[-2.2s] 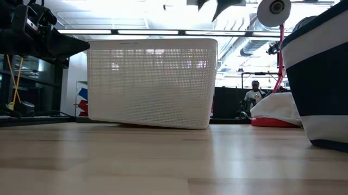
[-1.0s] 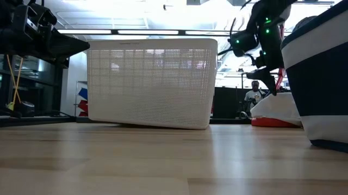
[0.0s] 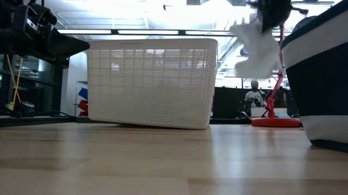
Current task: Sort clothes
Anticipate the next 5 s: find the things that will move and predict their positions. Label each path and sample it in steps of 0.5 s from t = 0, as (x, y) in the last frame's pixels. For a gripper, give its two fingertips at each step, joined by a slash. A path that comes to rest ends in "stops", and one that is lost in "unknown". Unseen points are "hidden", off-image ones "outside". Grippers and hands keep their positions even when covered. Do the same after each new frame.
white cloth: (257, 48) (206, 12) (155, 29) (165, 43) (177, 43) hidden hidden hidden hidden hidden hidden
white perforated plastic basket: (152, 83) (152, 83) (152, 83) (152, 83) (152, 83) (152, 83) (152, 83) (150, 82) (142, 79) stops
right gripper: (263, 33)/(260, 30) outside (158, 25)/(166, 34) (171, 28)/(180, 35) (195, 34)/(202, 38) (221, 50)/(214, 47) (207, 69)/(203, 66) (193, 72)/(190, 69) (178, 64)/(176, 62) (173, 51)/(170, 50) (190, 30)/(186, 27)

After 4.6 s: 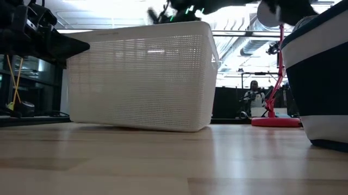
white perforated plastic basket: (143, 78) (142, 78) (142, 78) (144, 79) (151, 80) (157, 81) stops
left gripper: (90, 47)/(89, 45) (89, 47)/(88, 44) (89, 47)/(88, 44) (89, 47)/(88, 44) (89, 47)/(88, 44) (89, 47)/(88, 44) (89, 45)/(88, 43) (88, 34)/(87, 32) (87, 30)/(86, 28) (86, 34)/(85, 33) (86, 48)/(85, 45)
right gripper: (173, 49)/(170, 47) (194, 25)/(190, 22) outside outside outside (213, 6)/(210, 5) outside (247, 1)/(251, 0) (251, 10)/(254, 10) (257, 27)/(259, 26) (247, 84)/(250, 82)

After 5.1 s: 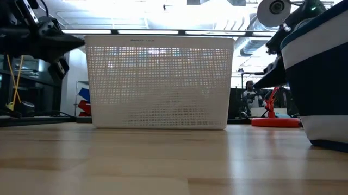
right gripper: (253, 87)/(256, 85) (298, 68)/(300, 65) outside outside outside outside outside outside outside outside outside

